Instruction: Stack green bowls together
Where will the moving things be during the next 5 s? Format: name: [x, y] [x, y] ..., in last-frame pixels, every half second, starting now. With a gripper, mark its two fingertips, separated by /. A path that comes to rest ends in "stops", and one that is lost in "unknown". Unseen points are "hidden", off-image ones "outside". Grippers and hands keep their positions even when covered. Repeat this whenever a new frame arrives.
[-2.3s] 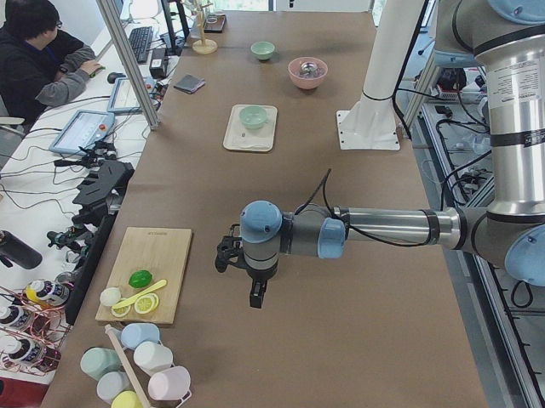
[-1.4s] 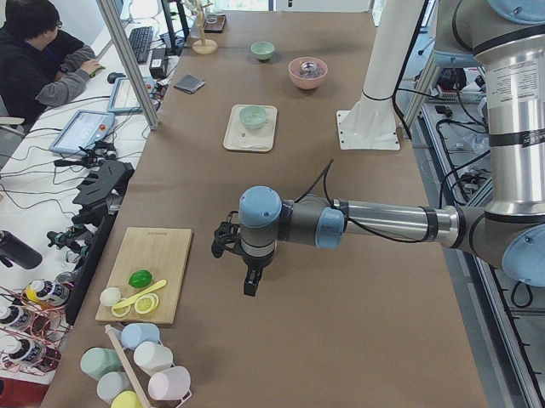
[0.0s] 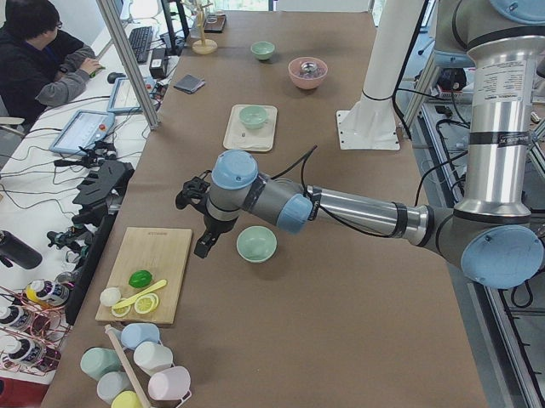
green bowl: [256, 244] hidden hidden hidden hidden [256, 244] [255, 240] [253, 228] [248, 192] [249, 158] [249, 129]
robot's left gripper: [204, 254]/[222, 230] [192, 250]/[211, 227] [205, 265]/[222, 243] [224, 273]/[237, 250] [240, 271]/[250, 249] [245, 270]/[253, 252] [250, 260]/[251, 259] [248, 245]/[248, 244] [246, 206]/[246, 205] [247, 164]/[247, 163] [252, 129]/[252, 128]

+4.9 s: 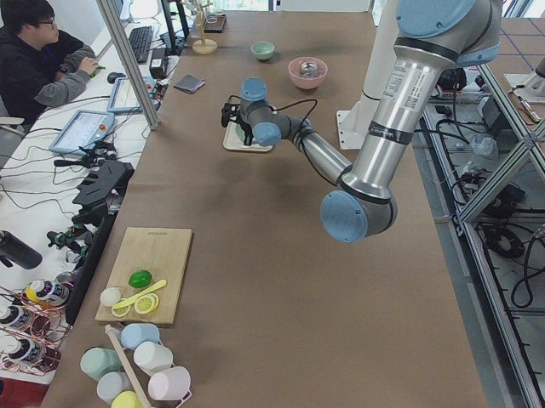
green bowl: [250, 131] [249, 122] [249, 113] [249, 108] [251, 110] [253, 113] stops
robot's left gripper: [250, 135]/[250, 134] [251, 117]/[251, 116] [250, 115]/[250, 114] [250, 118]/[250, 118] [253, 122]/[253, 121] [253, 122]/[253, 122] [255, 123]/[255, 123] [255, 123]/[255, 123] [257, 125]/[257, 117] [258, 132]/[264, 117] [243, 165]/[254, 150]

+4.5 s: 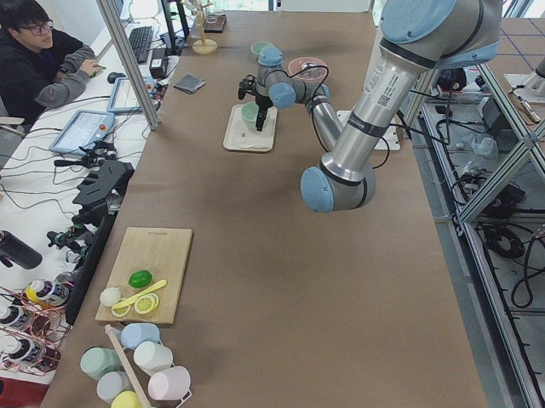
green bowl: [262, 50] [262, 50] [262, 50] [262, 50] [262, 50] [262, 50] [262, 50] [261, 49] [254, 46] [247, 43] [244, 50]
robot's left gripper: [259, 132]/[264, 117] [244, 163]/[255, 148] [225, 208]/[241, 189] [220, 226]/[237, 206] [221, 227]/[238, 207] [222, 228]/[239, 208] [222, 228]/[239, 208] [221, 227]/[239, 207] [221, 227]/[239, 208] [224, 242]/[240, 220] [222, 271]/[235, 244]
robot's right gripper: [279, 8]/[277, 0] [280, 12]/[279, 5] [275, 23]/[275, 16] [272, 37]/[271, 29] [264, 42]/[265, 35] [265, 45]/[265, 40] [266, 47]/[266, 42] [267, 46]/[267, 44] [261, 42]/[261, 42] [250, 38]/[250, 38] [247, 40]/[247, 40]

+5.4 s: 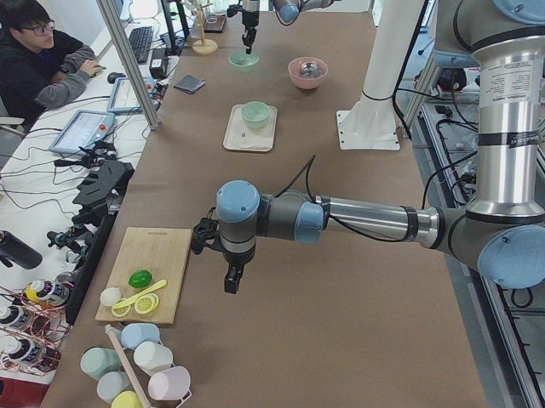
green bowl: [244, 61] [246, 73] [250, 89] [254, 104] [255, 109] stops
robot's left gripper: [234, 288]/[244, 258] [237, 289]/[246, 260] [241, 287]/[250, 258] [242, 286]/[251, 257] [242, 286]/[252, 257] [242, 286]/[252, 257] [243, 288]/[252, 258] [243, 290]/[252, 261] [249, 299]/[256, 268] [250, 299]/[257, 268] [248, 293]/[256, 263]
robot's right gripper: [249, 54]/[249, 54] [253, 71]/[253, 71] [259, 91]/[259, 90] [263, 99]/[263, 99] [261, 104]/[262, 103] [261, 104]/[262, 103] [258, 105]/[262, 98] [247, 95]/[254, 85] [238, 71]/[242, 62] [245, 44]/[246, 35] [259, 22]/[259, 13]

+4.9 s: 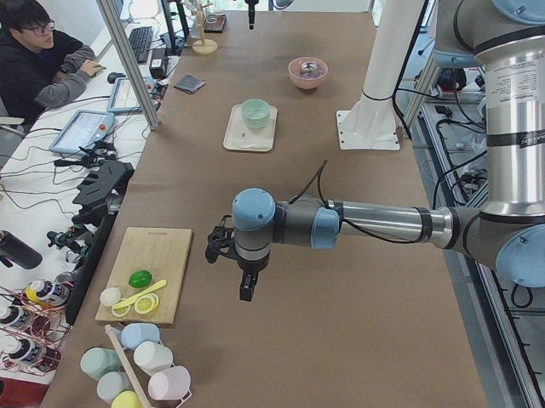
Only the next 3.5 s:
robot's right gripper: [255, 26]/[255, 17] [271, 17]/[271, 8] stops

